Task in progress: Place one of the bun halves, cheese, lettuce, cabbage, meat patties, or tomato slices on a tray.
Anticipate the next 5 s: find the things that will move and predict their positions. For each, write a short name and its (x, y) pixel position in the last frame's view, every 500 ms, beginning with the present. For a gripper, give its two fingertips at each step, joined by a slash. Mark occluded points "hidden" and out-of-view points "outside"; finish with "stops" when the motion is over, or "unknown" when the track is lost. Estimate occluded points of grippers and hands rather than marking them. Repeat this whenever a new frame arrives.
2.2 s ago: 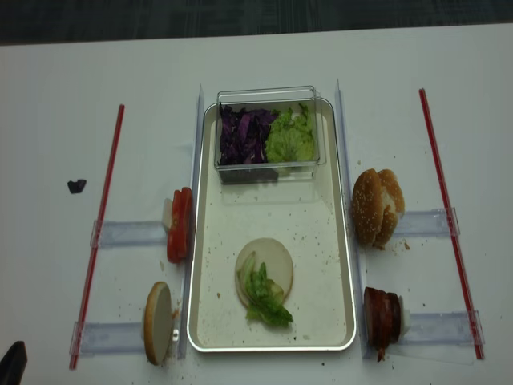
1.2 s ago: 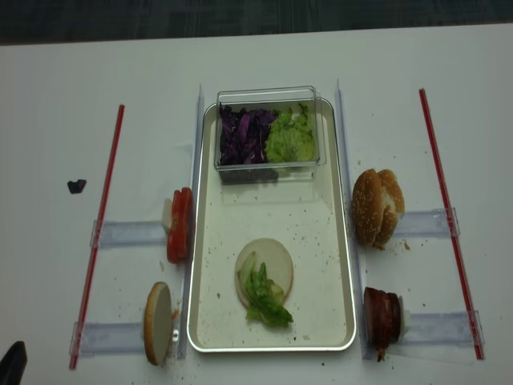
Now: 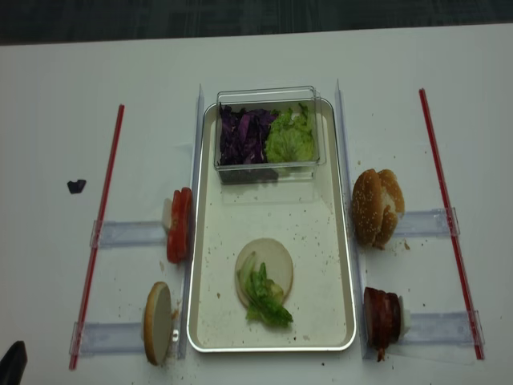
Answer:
black robot gripper: (0, 338)/(22, 342) (0, 335)/(38, 340) (10, 341)/(61, 348) (16, 345)/(66, 344) (34, 298)/(82, 296) (53, 232)/(100, 236) (65, 211)/(112, 214) (109, 198)/(155, 206) (147, 208)/(193, 216) (164, 217)/(210, 222) (172, 223)/(216, 226)

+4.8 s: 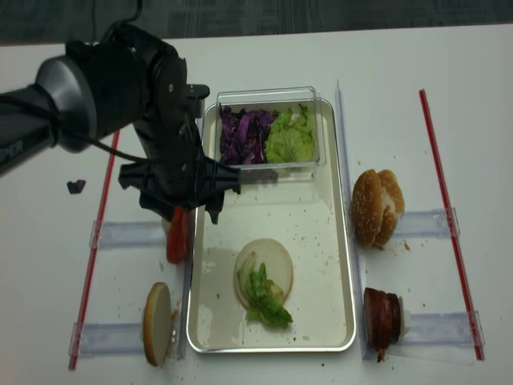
red tomato slice: (185, 222) (185, 222) (185, 222) (185, 222) (185, 222) (184, 222) (183, 221) (185, 215) (209, 223) (258, 237) (266, 244)
black robot gripper: (170, 221)/(215, 224) (175, 225)/(218, 230) (177, 224)/(205, 228) (179, 223)/(196, 226) (180, 223)/(190, 225) (180, 223)/(188, 225) (177, 221)/(186, 222) (177, 213)/(185, 215) (203, 222)/(210, 225) (252, 234)/(258, 238) (260, 242)/(267, 245)

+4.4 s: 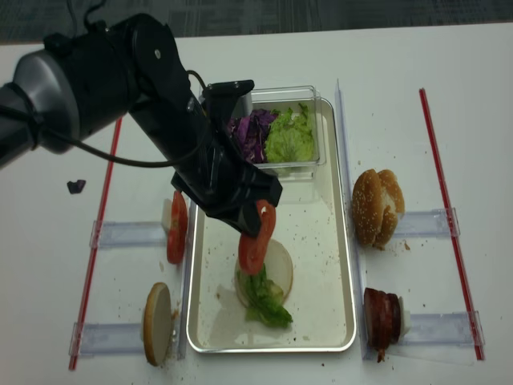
red tomato slice: (256, 237) (265, 243) (274, 250) (279, 262) (277, 267) (275, 272) (272, 276) (265, 279) stops
black robot gripper: (251, 233)/(257, 237) (259, 241)/(266, 244) (267, 248)/(274, 251) (272, 259)/(278, 262) (270, 264)/(276, 267) (268, 269)/(274, 272) (263, 273)/(273, 277) (241, 274)/(273, 283) (235, 269)/(276, 280) (234, 253)/(278, 265) (231, 236)/(278, 249)

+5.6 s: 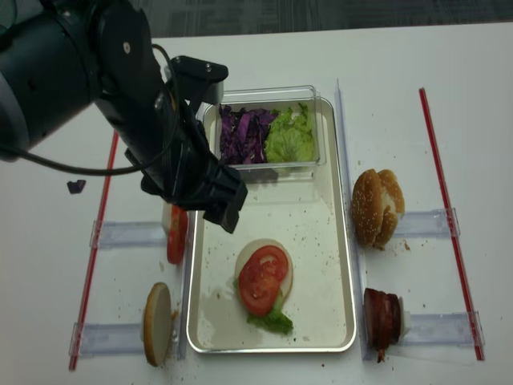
black robot gripper: (186, 210)/(231, 233) (167, 205)/(211, 227) (93, 180)/(147, 192) (22, 183)/(80, 189) (10, 216)/(71, 217) (0, 290)/(57, 292) (0, 310)/(48, 313) (0, 330)/(39, 334) (0, 331)/(37, 337) (0, 334)/(33, 340) (0, 334)/(32, 341)

